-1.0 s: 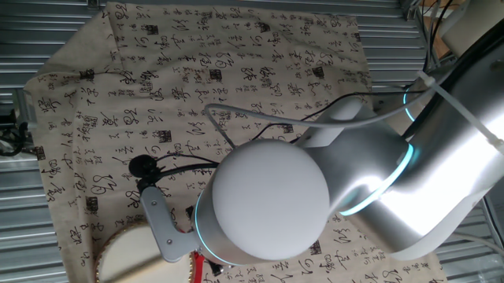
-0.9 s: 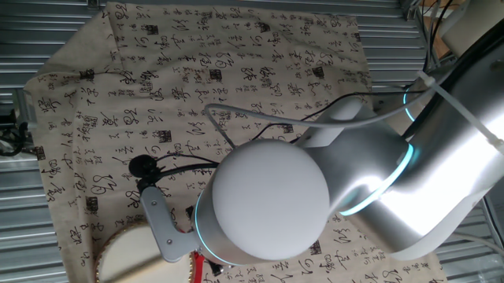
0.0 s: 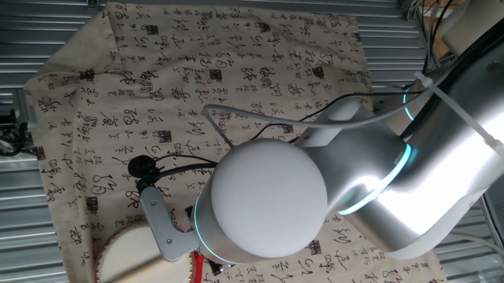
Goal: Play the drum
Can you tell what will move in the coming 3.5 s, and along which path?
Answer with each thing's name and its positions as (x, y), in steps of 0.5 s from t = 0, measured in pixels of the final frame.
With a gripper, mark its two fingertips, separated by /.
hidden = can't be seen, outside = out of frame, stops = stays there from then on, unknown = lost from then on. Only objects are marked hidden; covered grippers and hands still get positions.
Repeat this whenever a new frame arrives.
robot gripper: (207, 261)/(191, 222) (207, 261)/(191, 222) (207, 261)/(191, 222) (207, 261)/(191, 222) (207, 261)/(191, 222) (218, 256)/(201, 215) (242, 246)/(223, 200) (250, 238)/(229, 190)

